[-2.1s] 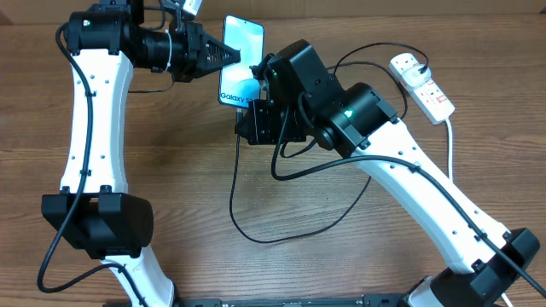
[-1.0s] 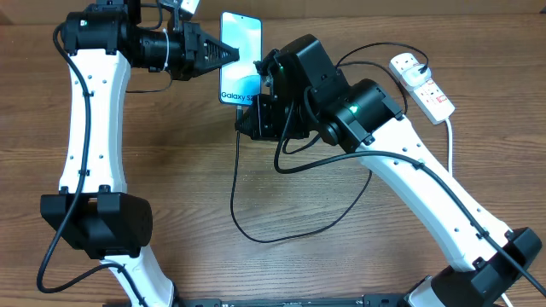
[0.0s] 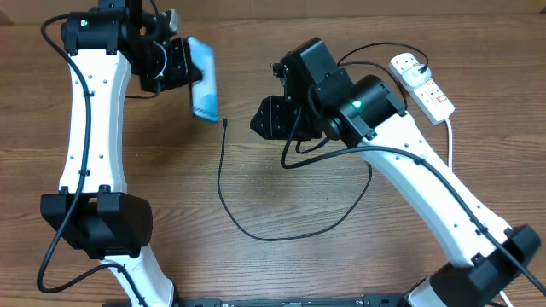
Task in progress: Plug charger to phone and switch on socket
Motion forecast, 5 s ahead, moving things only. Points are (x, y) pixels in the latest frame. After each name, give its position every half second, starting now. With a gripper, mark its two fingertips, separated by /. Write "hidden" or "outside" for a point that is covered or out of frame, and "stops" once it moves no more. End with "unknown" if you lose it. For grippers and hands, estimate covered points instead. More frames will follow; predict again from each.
blue-screen Galaxy smartphone: (203, 79) (168, 101) (161, 109) (161, 110) (161, 111) (160, 111) (161, 111) (167, 107) (168, 107) (169, 106) (172, 103)
black charger cable plug: (224, 124) (224, 124) (224, 124) (239, 141) (256, 161) (272, 179) (277, 169) (286, 147) stops
robot's left gripper: (197, 77)/(197, 77) (158, 92)/(158, 92) (154, 97)/(154, 97) (154, 99)/(154, 99) (154, 99)/(154, 99) (154, 99)/(154, 99) (154, 99)/(154, 99) (161, 97)/(161, 97) (162, 97)/(162, 97) (162, 97)/(162, 97) (166, 94)/(166, 94)
robot's right gripper: (257, 127)/(274, 127) (250, 140)/(278, 141) (221, 114)/(248, 114) (222, 135)/(240, 135) (236, 151)/(247, 151) (274, 182)/(283, 181) (266, 170)/(290, 169) (278, 155)/(293, 157) (279, 154)/(289, 156) (281, 153)/(290, 155) (285, 154)/(285, 154)

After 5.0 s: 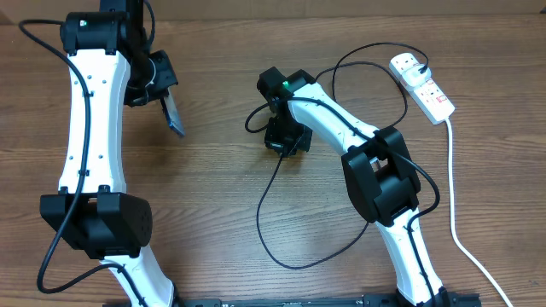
blue-screen Galaxy smartphone: (170, 106) (208, 61) (230, 41) (231, 42) (207, 61) (184, 87) (183, 88) (183, 88) (183, 88) (183, 88) (204, 78)
black charger cable plug: (285, 150) (262, 134) (246, 117) (241, 115) (248, 142) (277, 188) (276, 189) (277, 192) (277, 195) (277, 193) (269, 171)
robot's left gripper: (165, 95)/(165, 95) (200, 60)/(200, 60) (224, 35)/(224, 35) (228, 34)/(228, 34) (204, 54)/(204, 53) (177, 83)/(177, 83) (176, 83)/(176, 83) (176, 83)/(176, 83) (176, 84)/(176, 83) (176, 84)/(176, 84) (195, 78)/(195, 78)
robot's right gripper: (285, 154)/(285, 154) (269, 144)/(269, 144) (248, 124)/(248, 124) (244, 122)/(244, 122) (253, 142)/(253, 142) (279, 188)/(280, 187) (280, 189)/(295, 189) (281, 188)/(293, 190) (279, 191)/(286, 192) (282, 187)/(282, 187) (276, 169)/(276, 169)

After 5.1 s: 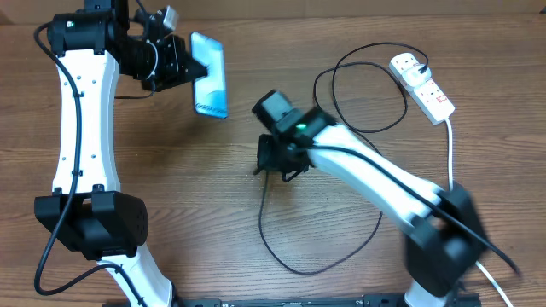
blue-screen Galaxy smartphone: (209, 75) (235, 52) (244, 51) stops
black charger cable plug: (267, 166) (250, 141) (238, 132) (247, 117) (243, 118) (243, 115) stops
robot's left gripper: (206, 70)/(206, 70) (228, 48)/(228, 48) (236, 46)/(236, 46) (239, 47)/(239, 47) (239, 47)/(239, 47) (239, 47)/(239, 47) (239, 47)/(239, 47) (239, 47)/(239, 47) (239, 47)/(239, 47) stops
robot's right gripper: (270, 163)/(270, 163) (251, 158)/(251, 158) (239, 150)/(239, 150) (246, 135)/(246, 135) (241, 138)/(241, 138) (243, 132)/(243, 132) (242, 128)/(242, 128) (239, 134)/(239, 134) (240, 132)/(240, 132) (239, 131)/(239, 131) (245, 129)/(245, 129)

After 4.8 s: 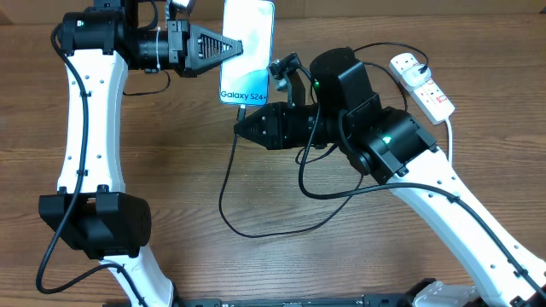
blue-screen Galaxy smartphone: (247, 52) (246, 56) (245, 71) (243, 94) (252, 117) (261, 130) (258, 128) (252, 132) stops
black charger cable plug: (241, 113) (241, 114) (239, 125) (236, 140) (243, 155) (253, 165) (250, 164) (245, 167) stops
robot's left gripper: (239, 48)/(239, 48) (239, 52)/(239, 52) (238, 55)/(238, 55) (234, 90)/(234, 90) (254, 116)/(254, 116) (259, 125)/(260, 125) (251, 126)/(254, 125) (234, 129)/(250, 127) (211, 118)/(234, 115) (155, 63)/(202, 50) (136, 79)/(188, 62)
robot's right gripper: (241, 130)/(241, 130) (245, 129)/(245, 129) (243, 124)/(268, 126) (293, 128)/(334, 139) (344, 113)/(383, 133) (348, 113)/(387, 134) (348, 117)/(387, 137) (351, 120)/(391, 139) (353, 120)/(393, 140) (403, 88)/(442, 113) (441, 55)/(479, 79)

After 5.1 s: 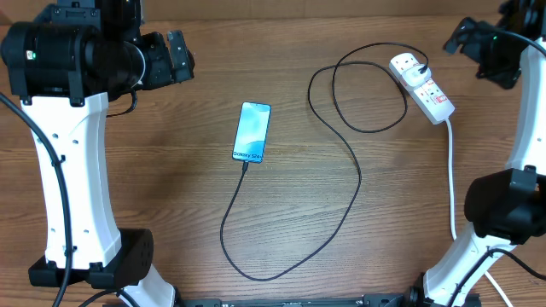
robot's right gripper: (449, 48)/(488, 72) (470, 44)/(509, 66) (449, 69)/(484, 90) (438, 80)/(470, 100) (435, 82)/(466, 102) (434, 82)/(464, 102) (433, 82)/(464, 102) (433, 82)/(463, 103) (431, 82)/(461, 103) (431, 82)/(461, 104) (428, 85)/(458, 107)

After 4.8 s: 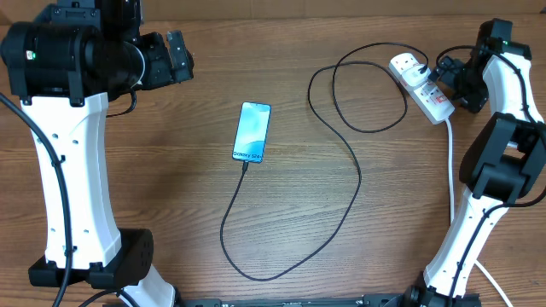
robot's right gripper: (430, 84)/(459, 105) (424, 91)/(454, 113) (449, 78)/(485, 106) (430, 91)/(477, 117) (411, 145)/(461, 167) (411, 145)/(461, 167) (404, 138)/(452, 157) (402, 160)/(448, 169) (385, 176)/(427, 173) (380, 173)/(421, 165) (379, 175)/(420, 166)

